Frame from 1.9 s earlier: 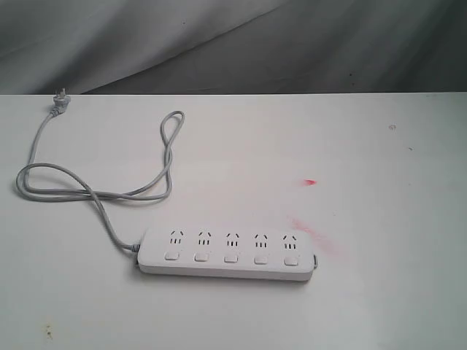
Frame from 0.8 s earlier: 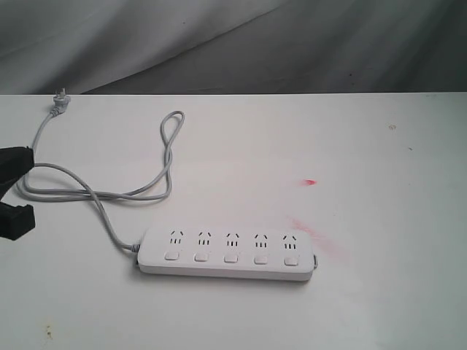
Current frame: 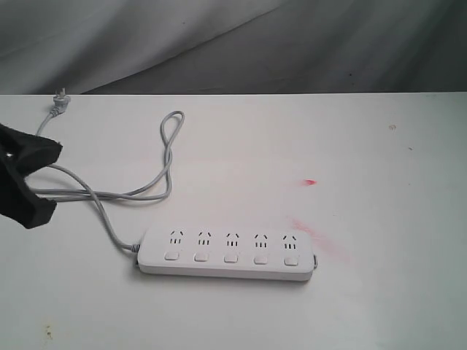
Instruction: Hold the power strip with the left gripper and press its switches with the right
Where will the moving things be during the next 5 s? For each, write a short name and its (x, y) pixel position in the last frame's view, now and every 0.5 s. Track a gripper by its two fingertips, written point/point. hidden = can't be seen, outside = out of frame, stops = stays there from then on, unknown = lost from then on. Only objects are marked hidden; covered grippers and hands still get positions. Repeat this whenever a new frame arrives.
robot's left gripper: (56, 146)/(56, 146) (133, 195)/(133, 195) (142, 223)/(138, 244) (160, 203)/(156, 256) (153, 201)/(149, 250) (156, 219)/(149, 277) (157, 225)/(150, 282) (157, 232)/(152, 274) stops

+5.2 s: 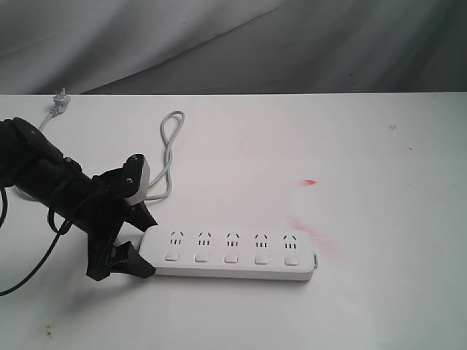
robot's right gripper: outside outside (392, 202)/(392, 202) (225, 174)/(225, 174) (168, 231)/(168, 231) (154, 244)/(163, 216) (160, 244)/(168, 214) (160, 252)/(169, 222) (163, 252)/(170, 222) (165, 255)/(171, 225) (172, 260)/(179, 230)

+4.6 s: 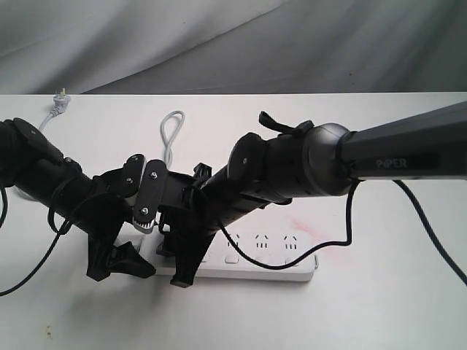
robot's right gripper: (164, 255)/(171, 225) (173, 261)/(180, 231) (171, 244)/(177, 212) (190, 247)/(196, 216) (196, 250)/(203, 219) (197, 254)/(204, 224) (197, 254)/(204, 224) (195, 258)/(203, 228) (200, 266)/(208, 236) (201, 248)/(209, 217) (220, 242)/(230, 212)

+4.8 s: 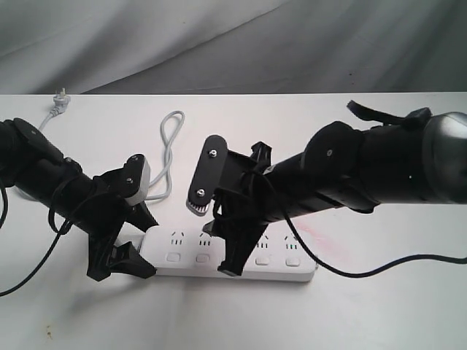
robot's right gripper: (207, 232)/(216, 201) (221, 244)/(230, 214) (224, 259)/(233, 228) (226, 260)/(234, 230) (226, 263)/(235, 233) (234, 230)/(243, 199) (256, 257)/(265, 227) (256, 257)/(265, 227) (255, 263)/(264, 233) (262, 267)/(272, 238) (246, 230)/(257, 200)

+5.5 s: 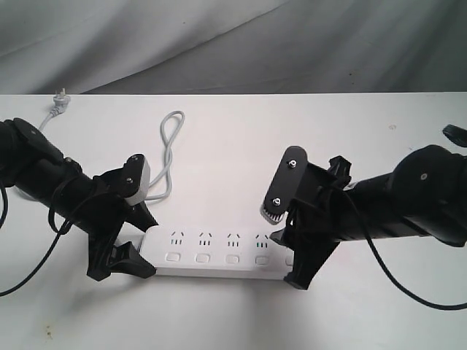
robot's right gripper: (274, 240)/(286, 210) (278, 250)/(291, 221) (287, 251)/(300, 224) (285, 252)/(297, 224) (290, 265)/(302, 237) (289, 240)/(303, 212) (309, 210)/(322, 189) (373, 196)/(373, 196) (373, 196)/(373, 196) (405, 222)/(405, 222) outside

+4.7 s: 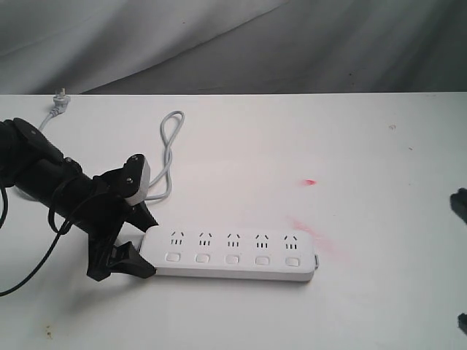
robot's left gripper: (157, 233)/(153, 274) (157, 233)/(153, 274) (157, 233)/(153, 274) (157, 233)/(153, 274) (157, 233)/(153, 274) (157, 233)/(153, 274) (158, 232)/(153, 273) (163, 224)/(163, 269) (168, 173)/(173, 218) (171, 138)/(168, 193) (171, 168)/(171, 169)
robot's right gripper: (451, 202)/(451, 202) outside outside outside outside stops

